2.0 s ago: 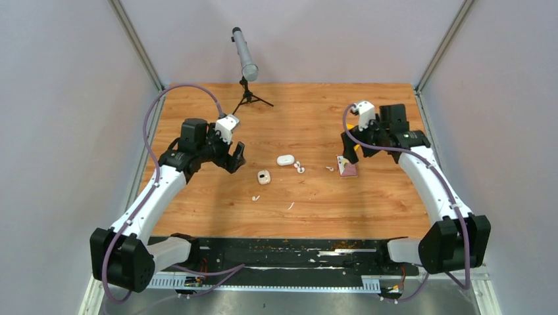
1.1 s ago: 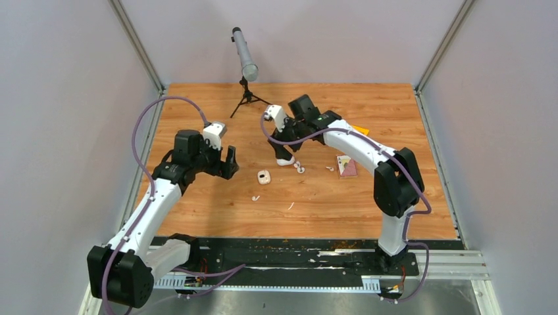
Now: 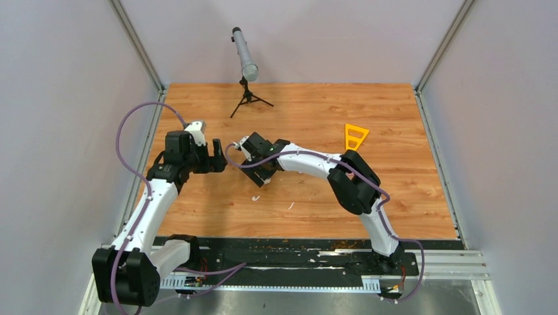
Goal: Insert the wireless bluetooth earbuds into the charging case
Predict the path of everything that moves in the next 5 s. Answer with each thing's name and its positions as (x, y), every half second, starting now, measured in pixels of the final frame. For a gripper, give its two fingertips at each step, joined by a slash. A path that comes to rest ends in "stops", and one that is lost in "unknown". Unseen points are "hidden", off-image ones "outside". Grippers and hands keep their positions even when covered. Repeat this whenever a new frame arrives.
cream earbud charging case: (263, 177) hidden hidden hidden hidden hidden hidden (279, 127) (280, 126) (282, 131) (282, 144)
robot's left gripper: (205, 162)/(226, 161) (206, 161)/(228, 160) (207, 161)/(228, 160) (207, 161)/(228, 160) (209, 161)/(230, 164) (221, 145)/(238, 150) (265, 136)/(274, 149) (276, 127)/(283, 140) (284, 131)/(286, 134) (283, 137)/(283, 139) (282, 148)/(283, 151)
robot's right gripper: (259, 181)/(271, 169) (262, 181)/(272, 168) (265, 182)/(273, 170) (264, 181)/(273, 170) (266, 180)/(272, 172) (280, 164)/(285, 154) (294, 149)/(295, 135) (288, 141)/(287, 127) (286, 135)/(285, 122) (302, 144)/(303, 112) (302, 155)/(300, 143)

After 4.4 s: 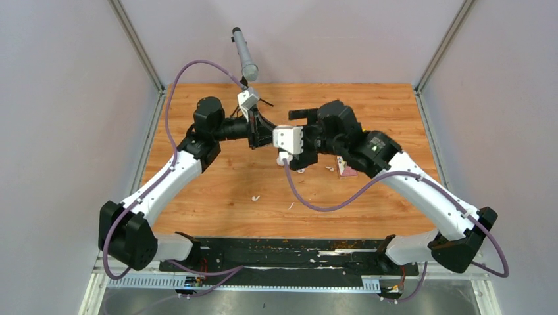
cream earbud charging case: (282, 129) (282, 142) (283, 148) stops
robot's left gripper: (285, 135)/(285, 136) (282, 147)/(282, 151) (284, 150)/(284, 154) (287, 151)/(288, 155) (287, 149)/(288, 153) (284, 150)/(287, 161) (286, 150)/(288, 159) stops
robot's right gripper: (295, 149)/(295, 117) (304, 152)/(303, 141) (293, 158)/(291, 146) (290, 155)/(289, 147) (289, 152)/(289, 146) stops

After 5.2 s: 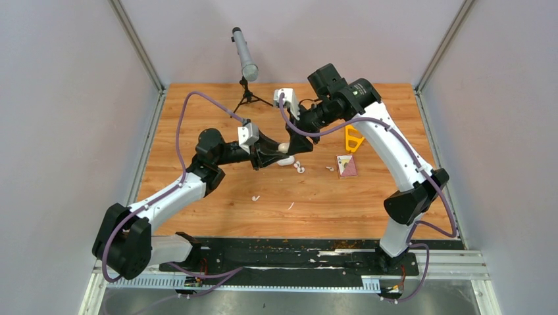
cream earbud charging case: (285, 148) (287, 149) (289, 149) (289, 147) (289, 145) (289, 145) (287, 144) (282, 141) (268, 139) (258, 137) (243, 122)
robot's left gripper: (289, 150)/(290, 155) (289, 152)/(290, 158) (290, 153)/(290, 158) (289, 151)/(290, 157) (289, 150)/(290, 156) (289, 151)/(290, 156) (289, 149)/(290, 155) (286, 146)/(287, 151) (268, 142)/(269, 147) (259, 144)/(261, 149) (244, 133)/(248, 137)
robot's right gripper: (290, 152)/(291, 142) (289, 149)/(290, 140) (288, 146)/(290, 137) (291, 137)/(293, 128) (295, 144)/(297, 130) (294, 142)/(296, 131) (292, 141)/(295, 130) (314, 136)/(317, 123) (328, 158)/(332, 151) (323, 171)/(328, 169) (279, 165)/(280, 160)

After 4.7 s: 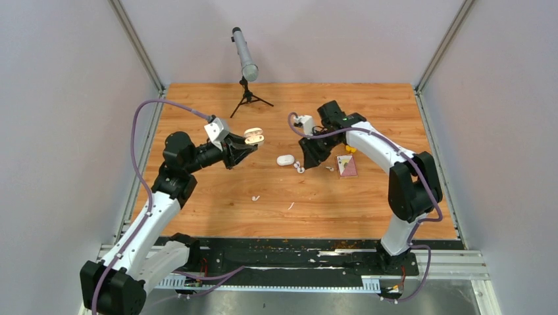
cream earbud charging case: (254, 137) (233, 108) (232, 106) (231, 104) (231, 104) (231, 106) (233, 105) (239, 101) (240, 107) (239, 116) (234, 109)
white earbud: (255, 198) (255, 198) (255, 198) (255, 198) hidden hidden hidden (279, 174) (266, 180) (249, 189) (242, 192)
robot's left gripper: (254, 142)/(257, 146) (235, 115)/(239, 119) (233, 109)/(236, 112) (233, 110)/(237, 114) (233, 111)/(237, 114) (233, 112)/(237, 115) (234, 112)/(238, 115) (241, 107)/(245, 110) (251, 130)/(254, 133) (244, 131)/(247, 134) (235, 115)/(239, 119)
robot's right gripper: (305, 168)/(309, 164) (273, 176)/(273, 170) (256, 186)/(255, 178) (257, 192)/(255, 184) (255, 203)/(252, 196) (255, 203)/(252, 197) (258, 200)/(257, 197) (277, 174)/(276, 171) (286, 157)/(286, 156) (283, 174)/(283, 169) (241, 185)/(242, 175)

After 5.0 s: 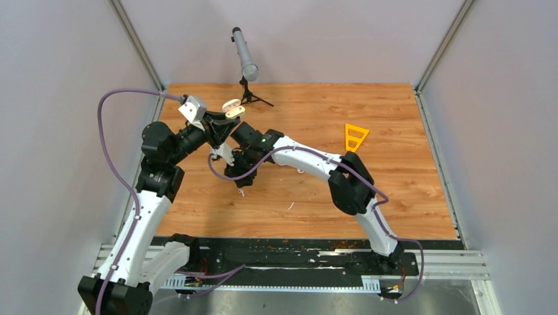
cream earbud charging case: (234, 109) (232, 110) (231, 110) (230, 111) (229, 111) (231, 107) (238, 100) (263, 115) (263, 118) (260, 130) (259, 135)
white earbud: (242, 192) (242, 192) (242, 192) (242, 192) (243, 191) hidden hidden (303, 124) (323, 109) hidden hidden
robot's left gripper: (235, 115)/(239, 119) (233, 114)/(237, 118) (234, 116)/(238, 120) (233, 116)/(237, 120) (232, 117)/(237, 121) (234, 114)/(238, 118) (237, 107)/(241, 111) (261, 123)/(264, 126) (264, 125)/(266, 129) (258, 137)/(261, 142) (257, 144)/(260, 149)
robot's right gripper: (240, 185)/(242, 175) (240, 188)/(245, 179) (239, 193)/(244, 187) (240, 192)/(244, 188) (242, 190)/(244, 187) (246, 173)/(248, 171) (287, 142)/(290, 141) (307, 90)/(307, 90) (322, 96)/(325, 95) (323, 114)/(330, 110) (325, 106)/(332, 103)

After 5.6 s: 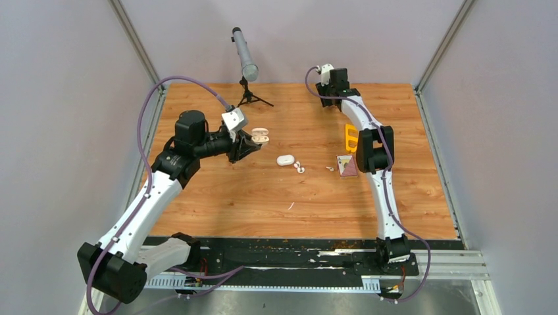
cream earbud charging case: (260, 136) (257, 132) (255, 129) (254, 128) (254, 128) (253, 128) (252, 129) (250, 128) stops
white earbud: hidden hidden hidden (321, 138) (310, 162) (307, 169) (307, 169) (307, 169) (307, 169) hidden hidden
robot's left gripper: (258, 142)/(260, 146) (255, 138)/(258, 142) (253, 134)/(256, 139) (252, 137)/(255, 142) (253, 134)/(256, 139) (252, 134)/(255, 139) (250, 134)/(253, 139) stops
robot's right gripper: (324, 101)/(330, 98) (327, 102)/(332, 100) (327, 109)/(330, 108) (321, 142)/(324, 143) (307, 161)/(316, 162) (308, 157)/(311, 153) (315, 162)/(316, 154) (309, 167)/(308, 159) (310, 168)/(309, 160) (310, 176)/(308, 169) (308, 177)/(306, 170)

